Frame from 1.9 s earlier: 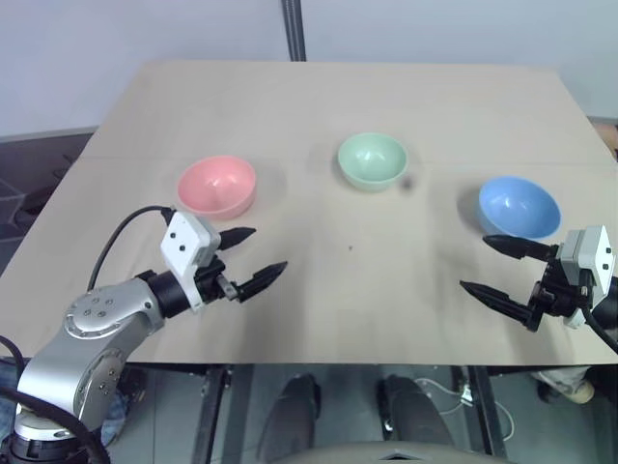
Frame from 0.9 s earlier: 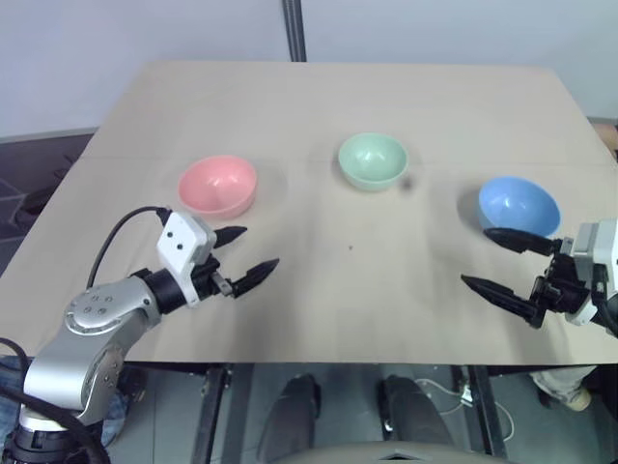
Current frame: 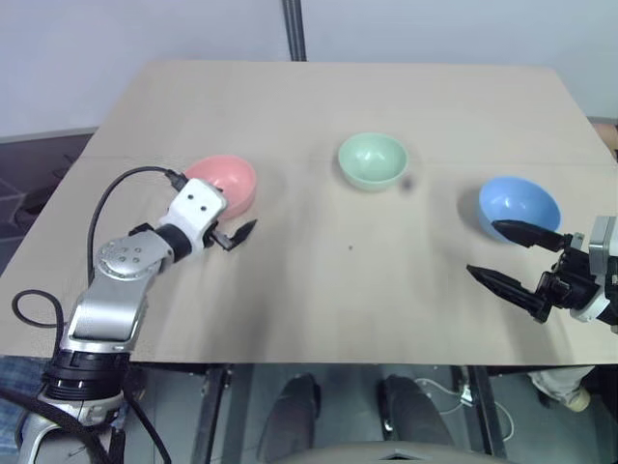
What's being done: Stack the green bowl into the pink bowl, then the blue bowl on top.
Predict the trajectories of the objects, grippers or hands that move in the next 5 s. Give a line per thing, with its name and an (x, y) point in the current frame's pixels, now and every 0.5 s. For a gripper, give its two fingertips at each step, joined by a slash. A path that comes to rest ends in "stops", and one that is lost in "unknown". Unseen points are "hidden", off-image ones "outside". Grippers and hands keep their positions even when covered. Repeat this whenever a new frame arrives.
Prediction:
pink bowl: (217, 188) (252, 198) (295, 212) (333, 234) (343, 236) (350, 237) stops
green bowl: (372, 161) (372, 161) (372, 161) (372, 161) (372, 161) (372, 161) (372, 161) (371, 161) (370, 156) (369, 152) (377, 149)
left gripper: (222, 190)/(257, 219) (256, 213)/(282, 235) (297, 233)/(313, 246) (327, 256)/(335, 270) (339, 239)/(343, 273) (318, 217)/(328, 259) (234, 206)/(260, 236) (218, 203)/(249, 231) (228, 200)/(257, 230) (231, 199)/(261, 229) (233, 197)/(262, 227)
right gripper: (491, 223)/(466, 266) (492, 222)/(467, 264) (494, 220)/(467, 262) (495, 220)/(467, 261) (496, 221)/(467, 263) (496, 223)/(468, 266) (484, 220)/(462, 261) (434, 199)/(415, 236) (390, 167)/(375, 196) (369, 161)/(358, 178) (368, 165)/(360, 175)

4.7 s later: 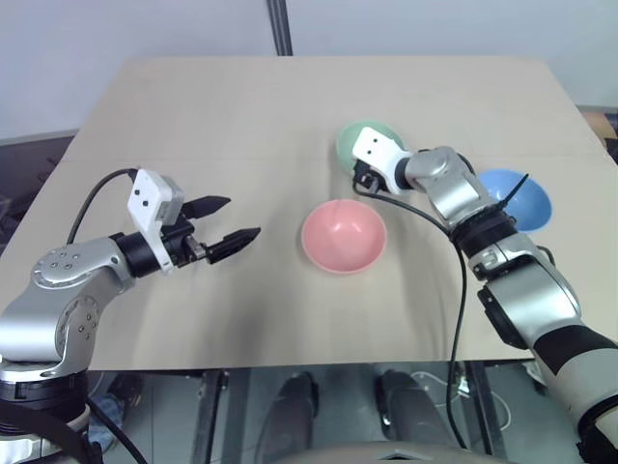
green bowl: (370, 151) (381, 148) (369, 179) (358, 221) (350, 232) stops
blue bowl: (518, 208) (518, 208) (518, 208) (518, 208) (518, 208) (518, 208) (513, 207) (472, 200) (372, 187) (345, 225) (350, 220)
left gripper: (231, 199)/(261, 229) (234, 196)/(264, 226) (252, 203)/(275, 238) (271, 209)/(288, 249) (280, 197)/(295, 241) (299, 184)/(311, 232) (304, 188)/(314, 235) (303, 191)/(312, 238) (300, 194)/(310, 241) (300, 196)/(309, 242) (280, 208)/(292, 251)
right gripper: (366, 165)/(357, 177) (369, 165)/(362, 173) (364, 209)/(359, 221) (364, 246)/(364, 266) (396, 223)/(399, 259) (487, 200)/(474, 228) (497, 224)/(481, 252) (462, 224)/(452, 235) (381, 210)/(367, 234) (356, 230)/(357, 261) (431, 221)/(428, 249)

